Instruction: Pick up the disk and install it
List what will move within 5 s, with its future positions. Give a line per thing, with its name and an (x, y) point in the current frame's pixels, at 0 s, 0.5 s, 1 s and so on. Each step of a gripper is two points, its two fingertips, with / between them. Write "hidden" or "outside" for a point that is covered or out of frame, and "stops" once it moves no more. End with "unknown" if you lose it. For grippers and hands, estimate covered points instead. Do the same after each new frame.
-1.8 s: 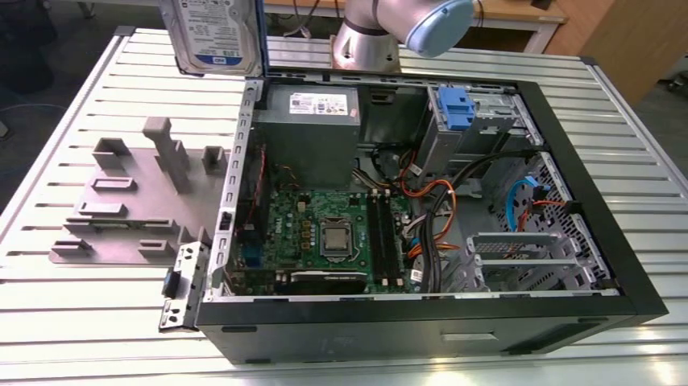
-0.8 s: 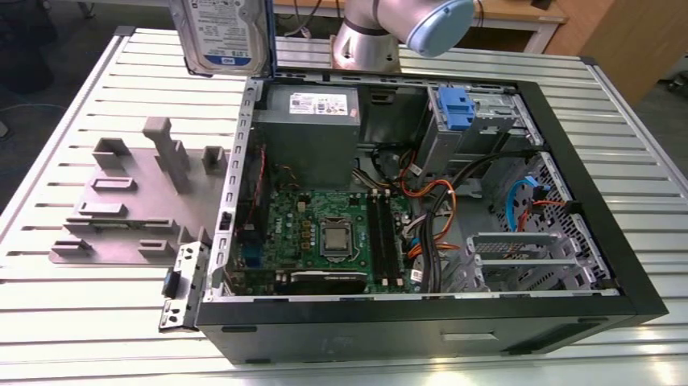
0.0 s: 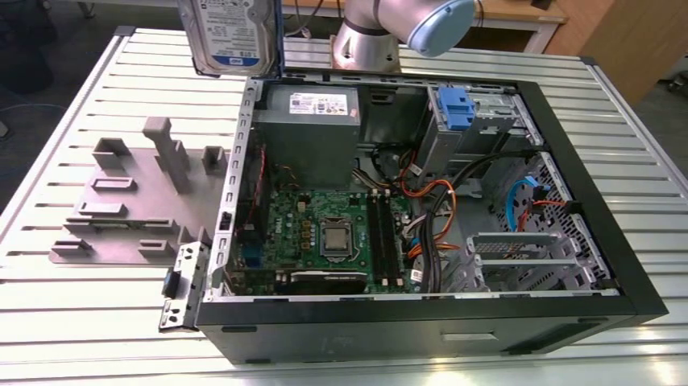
hard disk in blue caddy: (230, 4) (234, 5) (239, 5) (241, 6) (241, 6) (241, 6) (241, 5) (241, 3) (245, 4) stops

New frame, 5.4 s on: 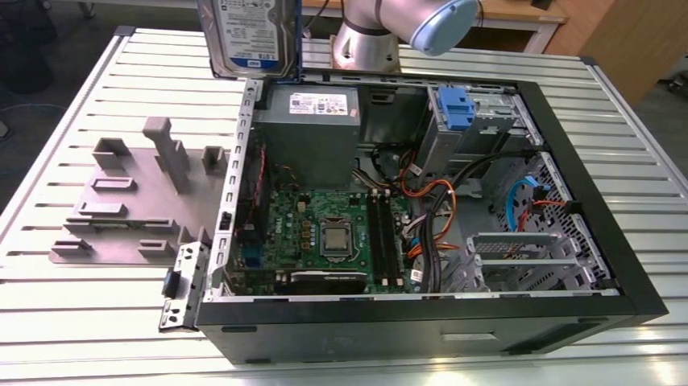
hard disk in blue caddy: (249, 6) (254, 7) (260, 7) (267, 7) (267, 8) (267, 9) (267, 9) (268, 10) (272, 11) (276, 12) (278, 13)

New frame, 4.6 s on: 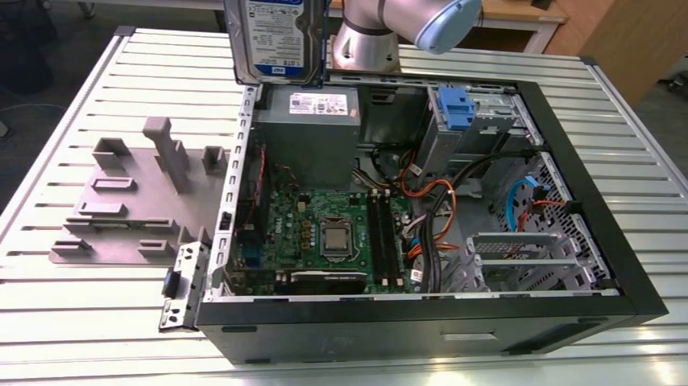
hard disk in blue caddy: (276, 12) (279, 13) (282, 15) (285, 16) (291, 18) (298, 19) (304, 20) (305, 22) (305, 24) (306, 27) (306, 29)
gripper: outside outside outside outside outside outside/(265, 0) outside/(271, 1) outside/(272, 1) outside/(272, 4) stops

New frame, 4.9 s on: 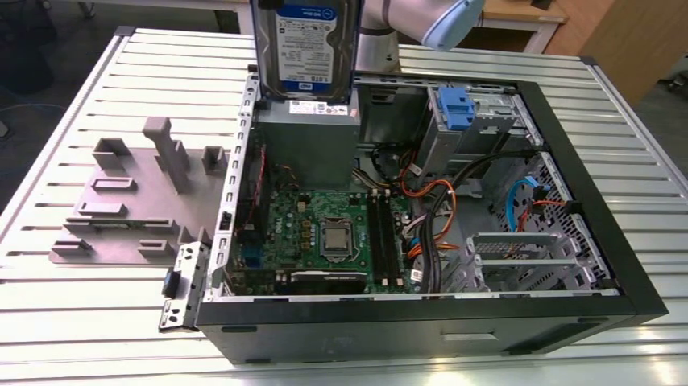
hard disk in blue caddy: (306, 29) (306, 32) (306, 34) (307, 37) (307, 38) (307, 40) (308, 41) (308, 43) (308, 45) (311, 45) (314, 46)

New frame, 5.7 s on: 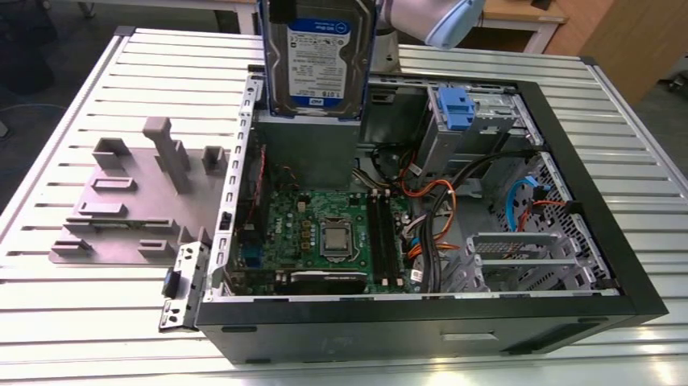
hard disk in blue caddy: (318, 46) (321, 47) (323, 49) (323, 51) (325, 53) (326, 54) (327, 56) (328, 58) (331, 60) (335, 62) (340, 64)
gripper: (287, 9)/(284, 22) (291, 10)/(288, 22) (291, 11)/(288, 24) (291, 13)/(288, 25) (292, 15)/(289, 27) (294, 17)/(292, 29) (295, 20)/(293, 33) (295, 21)/(293, 35) (296, 22)/(293, 36) (296, 24)/(294, 39) (302, 26)/(300, 41)

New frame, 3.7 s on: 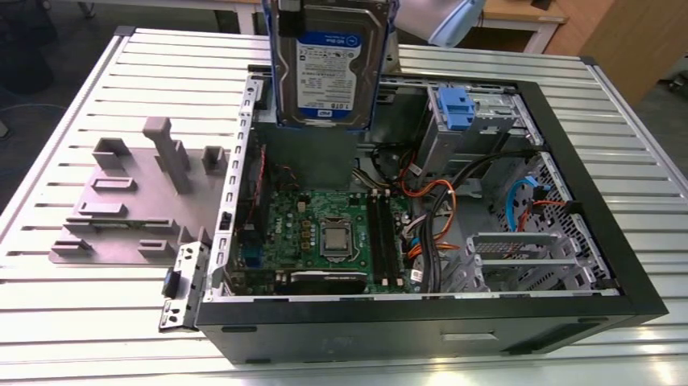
hard disk in blue caddy: (328, 59) (332, 61) (337, 63) (341, 64) (346, 66) (353, 68) (356, 69) (358, 72) (360, 75) (362, 78) (363, 82)
gripper: (296, 21)/(293, 35) (296, 23)/(293, 37) (298, 25)/(295, 40) (306, 27)/(304, 42) (315, 28)/(314, 43) (322, 29)/(321, 44) (324, 30)/(323, 45) (325, 32)/(325, 48) (326, 35)/(326, 51) (327, 39)/(327, 55) (328, 42)/(328, 59)

